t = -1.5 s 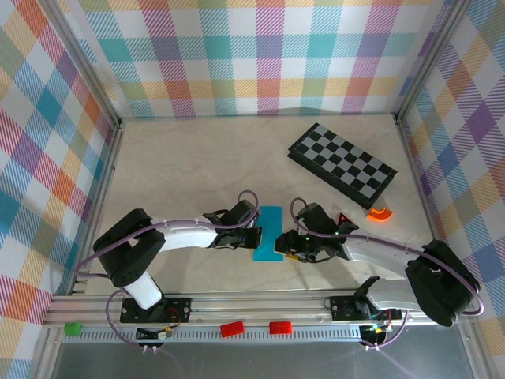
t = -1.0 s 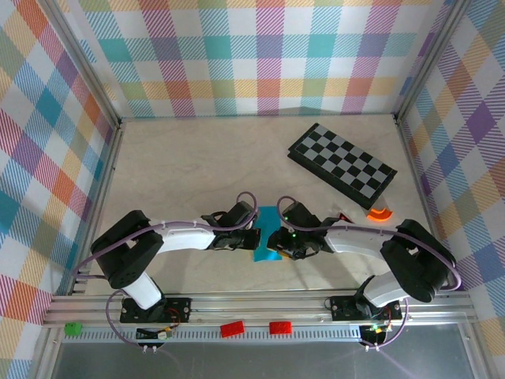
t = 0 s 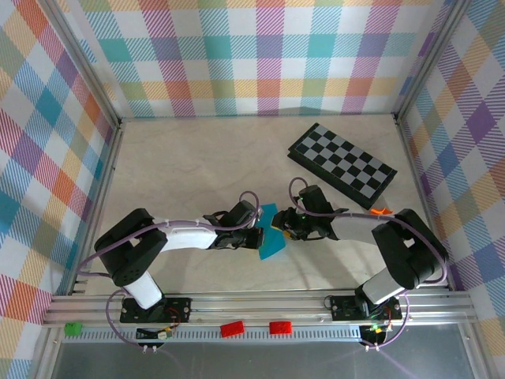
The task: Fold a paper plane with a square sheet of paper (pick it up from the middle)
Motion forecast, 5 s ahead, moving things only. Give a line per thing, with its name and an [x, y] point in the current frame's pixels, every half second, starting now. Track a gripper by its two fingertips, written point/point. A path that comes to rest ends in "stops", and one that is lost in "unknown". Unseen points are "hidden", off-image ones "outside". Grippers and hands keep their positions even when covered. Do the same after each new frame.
blue sheet of paper: [271, 231] [272, 229] [273, 227] [275, 225] [288, 215] [294, 212] [286, 218] [282, 220] [282, 220] [265, 218] [256, 224]
robot's left gripper: [260, 240]/[260, 240] [260, 240]/[260, 240] [259, 240]/[259, 240] [254, 232]/[259, 233] [228, 205]/[234, 205] [204, 204]/[212, 201] [182, 202]/[191, 198] [175, 209]/[186, 203] [205, 209]/[215, 204] [214, 210]/[223, 205] [229, 220]/[235, 215]
robot's right gripper: [272, 226]/[279, 231] [279, 227]/[281, 229] [278, 230]/[279, 231] [283, 222]/[284, 223] [291, 204]/[292, 204] [301, 196]/[302, 196] [276, 211]/[277, 209] [251, 216]/[254, 214] [292, 220]/[295, 221] [275, 221]/[277, 222] [265, 221]/[267, 222]

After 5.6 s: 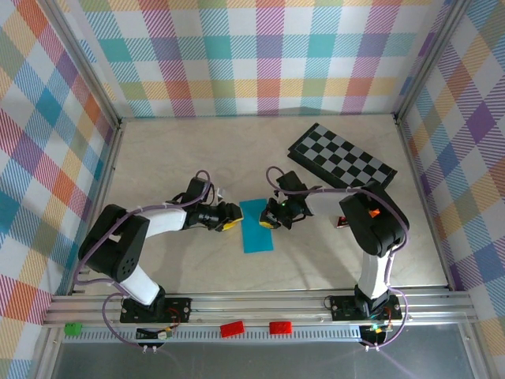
robot's left gripper: [236, 222]/[243, 218] [240, 226]/[247, 222] [245, 226]/[250, 222] [247, 224]/[249, 223] [251, 213]/[251, 213] stops
robot's right gripper: [263, 223]/[263, 223] [265, 222]/[265, 223] [265, 222]/[265, 223] [264, 220]/[266, 222] [267, 214]/[277, 214] [252, 248]/[262, 234] [253, 238]/[259, 228] [254, 235]/[258, 229] [255, 236]/[259, 230] [254, 235]/[257, 231] [254, 236]/[254, 236]

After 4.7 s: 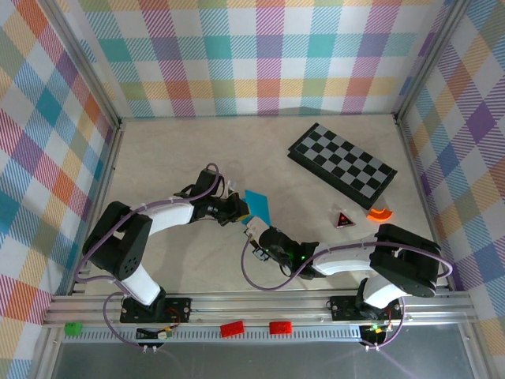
blue sheet of paper: [257, 216] [254, 219] [251, 225] [249, 231] stops
robot's left gripper: [250, 214]/[250, 214] [244, 216]/[249, 213] [228, 209]/[235, 206] [244, 206]/[245, 206] [248, 218]/[248, 218] stops
robot's right gripper: [254, 235]/[257, 232] [252, 237]/[252, 237] [250, 234]/[250, 234] [244, 246]/[244, 246] [245, 245]/[245, 245] [256, 241]/[256, 241] stops

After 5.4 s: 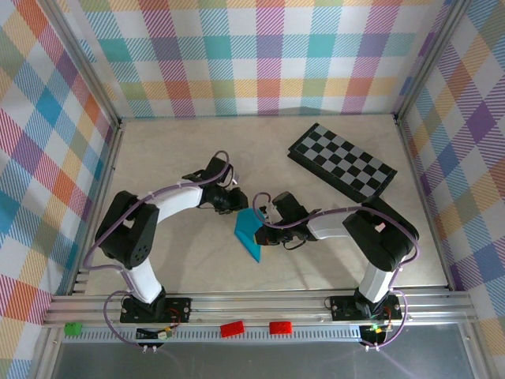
robot's left gripper: [242, 208]/[246, 207] [241, 223]/[241, 223] [250, 230]/[250, 230] [245, 240]/[245, 240] [244, 235]/[244, 235] [245, 240]/[245, 240] stops
robot's right gripper: [256, 241]/[256, 241] [256, 241]/[256, 241] [256, 240]/[256, 240] [256, 240]/[256, 240] [256, 240]/[256, 240] [255, 240]/[256, 240] [255, 232]/[262, 232] [253, 253]/[254, 253] [254, 256]/[255, 256] [248, 256]/[249, 257] [258, 270]/[259, 270]

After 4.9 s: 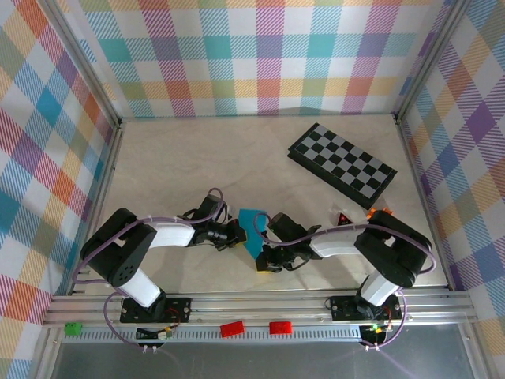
robot's left gripper: [246, 240]/[246, 240] [245, 240]/[245, 240] [246, 240]/[246, 240] [237, 233]/[237, 233] [234, 225]/[234, 225] [245, 238]/[245, 238] [244, 238]/[244, 238] [244, 238]/[244, 238] [243, 237]/[243, 237] [243, 229]/[247, 227] [247, 246]/[247, 246]
robot's right gripper: [257, 270]/[258, 270] [247, 248]/[248, 248] [251, 254]/[252, 254] [252, 254]/[252, 254] [253, 253]/[253, 253] [253, 254]/[253, 254] [246, 251]/[248, 252] [264, 268]/[266, 268] [252, 252]/[254, 253] [258, 258]/[258, 258] [258, 257]/[258, 257]

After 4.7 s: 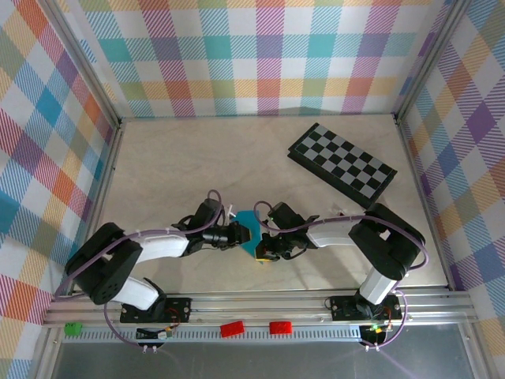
robot's left gripper: [249, 238]/[251, 237] [242, 243]/[242, 242] [230, 236]/[230, 236] [224, 232]/[226, 231] [223, 233]/[232, 227] [230, 232]/[237, 227] [232, 232]/[238, 227] [235, 227]/[241, 223] [239, 227]/[245, 222] [246, 222]/[251, 218] [249, 222]/[253, 218]
robot's right gripper: [258, 257]/[258, 257] [258, 257]/[258, 257] [259, 257]/[259, 257] [264, 239]/[268, 239] [260, 236]/[267, 236] [260, 236]/[267, 236] [262, 233]/[269, 234] [265, 233]/[272, 233] [264, 237]/[269, 238] stops

